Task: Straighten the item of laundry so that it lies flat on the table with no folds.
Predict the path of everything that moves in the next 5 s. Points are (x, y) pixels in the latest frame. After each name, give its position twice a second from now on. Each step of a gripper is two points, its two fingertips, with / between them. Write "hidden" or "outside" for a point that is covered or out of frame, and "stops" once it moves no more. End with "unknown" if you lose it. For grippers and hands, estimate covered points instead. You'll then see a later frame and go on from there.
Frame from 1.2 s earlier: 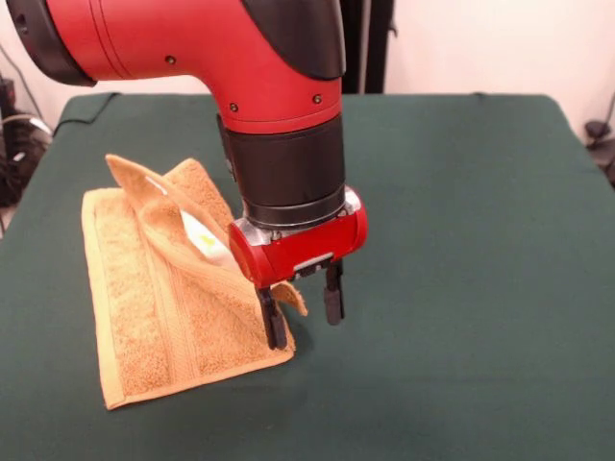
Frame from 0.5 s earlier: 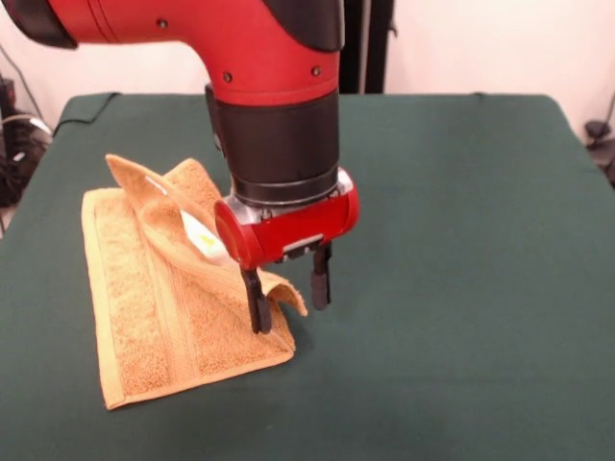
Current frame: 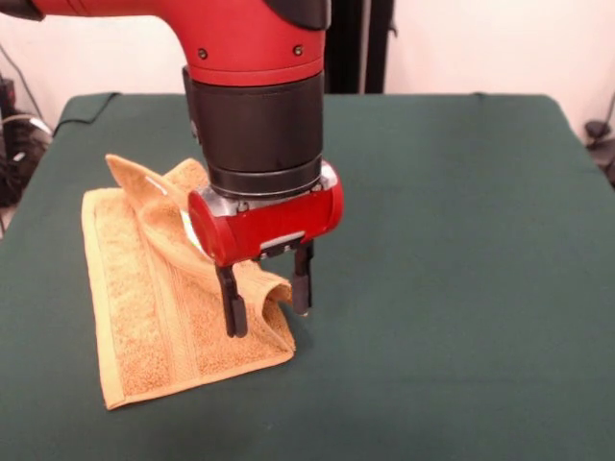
gripper: (300, 310)/(254, 327) (290, 326)/(241, 343) (297, 342)/(251, 360) (288, 337)/(243, 354) (270, 299)/(222, 316) (251, 284)/(199, 300) (231, 294)/(179, 309) (233, 289)/(181, 304) (226, 265)/(175, 278) (198, 262)/(147, 274) (212, 263)/(164, 276)

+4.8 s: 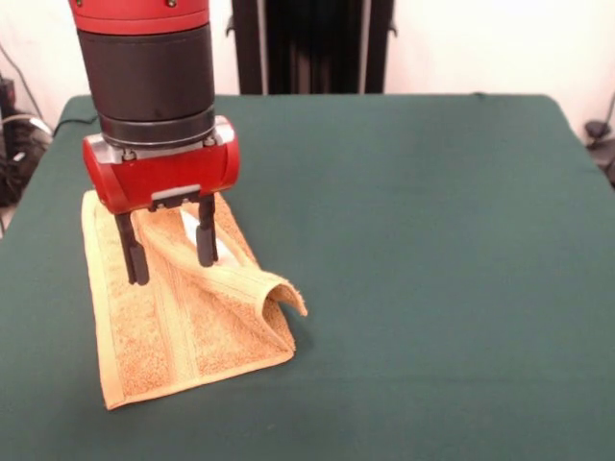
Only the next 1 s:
gripper: (205, 263)/(156, 276) (229, 261)/(184, 274) (250, 254)/(209, 267)

